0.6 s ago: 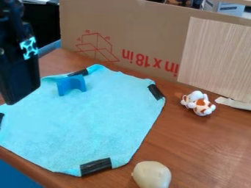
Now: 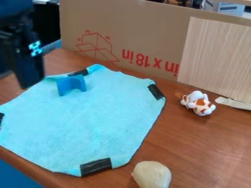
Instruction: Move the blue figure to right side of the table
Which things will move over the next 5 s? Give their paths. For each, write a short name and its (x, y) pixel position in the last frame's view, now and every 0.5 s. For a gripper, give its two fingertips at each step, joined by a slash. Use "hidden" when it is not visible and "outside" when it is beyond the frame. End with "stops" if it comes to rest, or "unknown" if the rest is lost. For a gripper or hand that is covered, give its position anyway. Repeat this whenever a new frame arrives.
blue arch block: (71, 84) (71, 84) (71, 84) (71, 84) (71, 84) (71, 84) (72, 85) (73, 82) (96, 72) (151, 98) (207, 149)
robot gripper: (33, 83)/(23, 75) (44, 77)/(36, 68) (56, 70)/(49, 62) (65, 67)/(59, 59) (64, 77)/(59, 67) (67, 86)/(63, 74) (71, 88)/(68, 78) (73, 84)/(70, 77) (97, 75)/(94, 69) (154, 101)/(148, 94) (215, 152)/(201, 143)

